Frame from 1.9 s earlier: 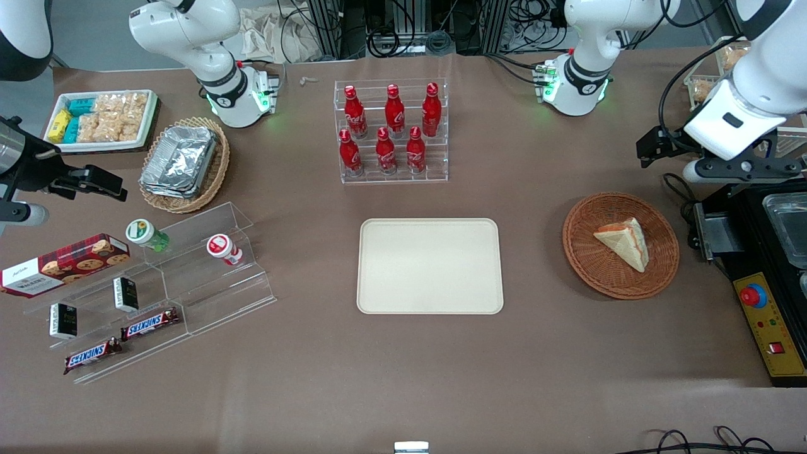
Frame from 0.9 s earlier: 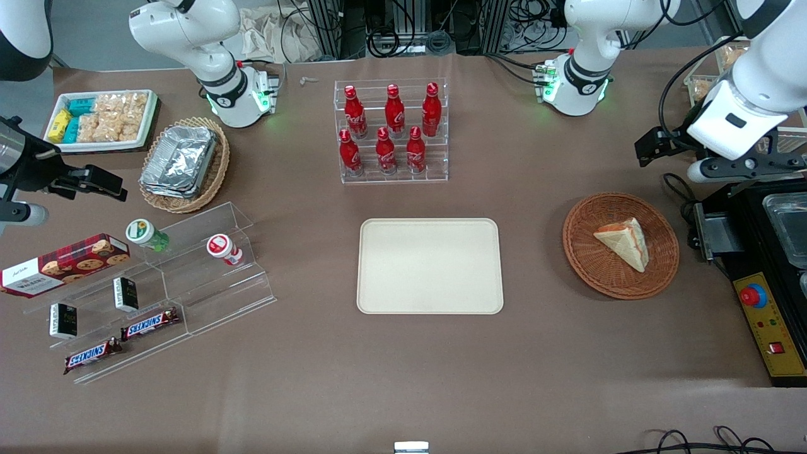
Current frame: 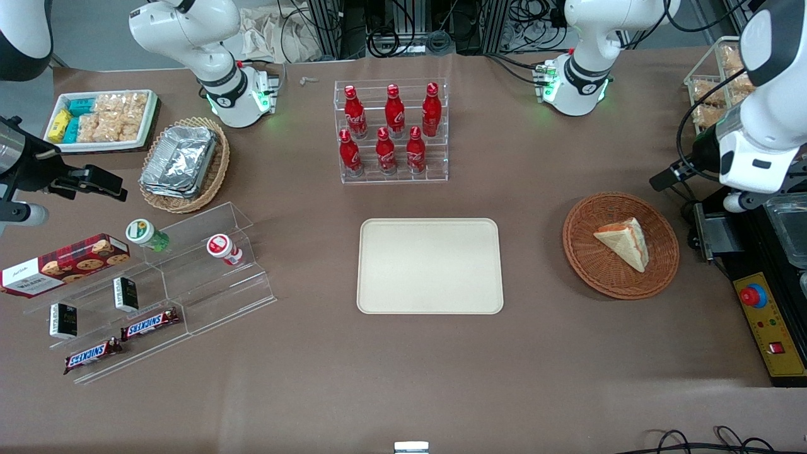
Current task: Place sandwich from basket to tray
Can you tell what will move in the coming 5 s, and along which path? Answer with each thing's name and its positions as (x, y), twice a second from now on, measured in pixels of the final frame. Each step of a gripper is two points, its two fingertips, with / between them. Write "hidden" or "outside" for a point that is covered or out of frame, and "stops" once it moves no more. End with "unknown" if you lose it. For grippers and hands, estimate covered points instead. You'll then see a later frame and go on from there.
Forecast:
triangular sandwich: (624, 241) (624, 241) (624, 241) (624, 241) (624, 241) (624, 241) (624, 241) (624, 241) (628, 236) (631, 217) (601, 211)
gripper: (655, 188)/(693, 165) (644, 203)/(671, 177) (644, 212)/(667, 186) (636, 231)/(656, 205) (632, 241)/(649, 215) (624, 245)/(642, 220) (621, 248)/(638, 223) (620, 246)/(631, 230) (625, 240)/(629, 233) (632, 216)/(637, 211) (599, 208)/(606, 203)

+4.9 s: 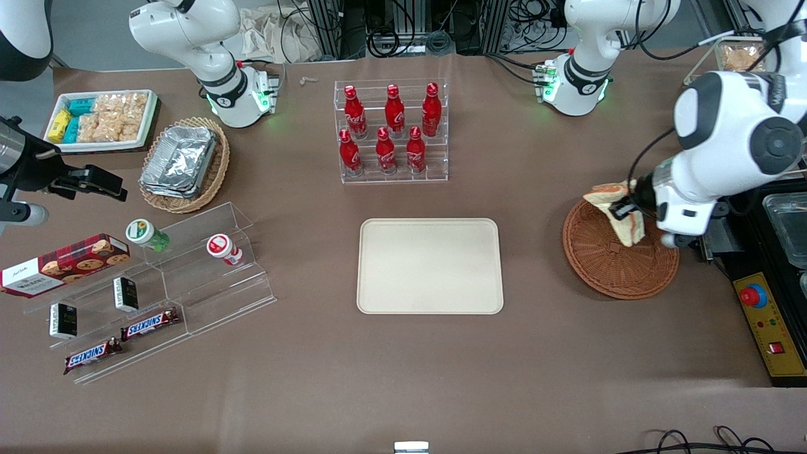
triangular sandwich: (618, 211) (557, 213) (520, 234) (499, 252) (488, 259) (481, 261) stops
gripper: (614, 210)/(621, 205) (552, 206)/(560, 203) (512, 219)/(520, 218) (493, 238)/(501, 237) (487, 254)/(495, 253) (483, 255)/(490, 254) (481, 255)/(490, 254) (468, 255)/(500, 255) (469, 259)/(505, 256) (479, 250)/(517, 243) (532, 232)/(574, 224)

